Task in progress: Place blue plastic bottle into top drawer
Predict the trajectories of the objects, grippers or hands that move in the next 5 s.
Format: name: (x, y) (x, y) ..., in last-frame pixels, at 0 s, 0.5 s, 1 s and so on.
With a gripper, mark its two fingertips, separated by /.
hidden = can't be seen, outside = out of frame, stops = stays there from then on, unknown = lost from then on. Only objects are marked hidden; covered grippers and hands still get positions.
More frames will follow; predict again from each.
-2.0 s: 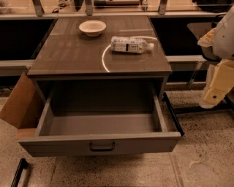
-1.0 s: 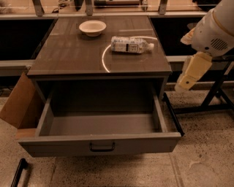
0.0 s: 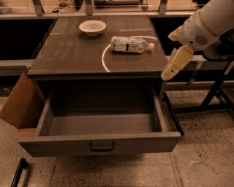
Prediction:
plastic bottle with blue and white label: (131, 45) (131, 45) (131, 45) (131, 45) (131, 45) (131, 45) (131, 45) (131, 45) (130, 46) (128, 48) (124, 51)
robot gripper: (165, 77)/(164, 72) (155, 67)/(154, 62) (144, 57)/(143, 51) (143, 56)/(142, 51) (140, 56)/(139, 50) (134, 56)/(133, 50) (128, 57)/(128, 50) (126, 56)/(126, 50) (126, 55)/(125, 49) stops

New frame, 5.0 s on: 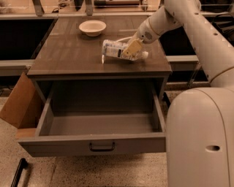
plastic bottle with blue and white label: (124, 51) (126, 48) (127, 48) (125, 55) (122, 63) (119, 71) (114, 81) (111, 89) (110, 98) (109, 106) (108, 110)
robot gripper: (125, 55)/(124, 49) (126, 54)/(125, 46) (129, 54)/(128, 46) (126, 62)/(125, 53) (124, 69)/(122, 60) (121, 77)/(119, 68) (117, 87)/(115, 78) (113, 94)/(111, 86) (111, 104)/(110, 96) (110, 111)/(109, 104) (109, 115)/(108, 108)

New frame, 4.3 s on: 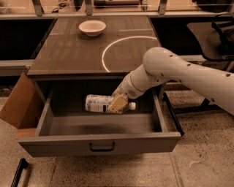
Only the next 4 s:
plastic bottle with blue and white label: (109, 104) (109, 108) (108, 112) (107, 115) (107, 116) (110, 115) stops
robot gripper: (110, 110)/(109, 102) (109, 114)/(108, 106) (108, 118)/(107, 110) (107, 121)/(107, 113) (107, 121)/(107, 114) (108, 120)/(108, 113) (111, 123)/(110, 116) (119, 120)/(118, 114) (126, 117)/(126, 111)

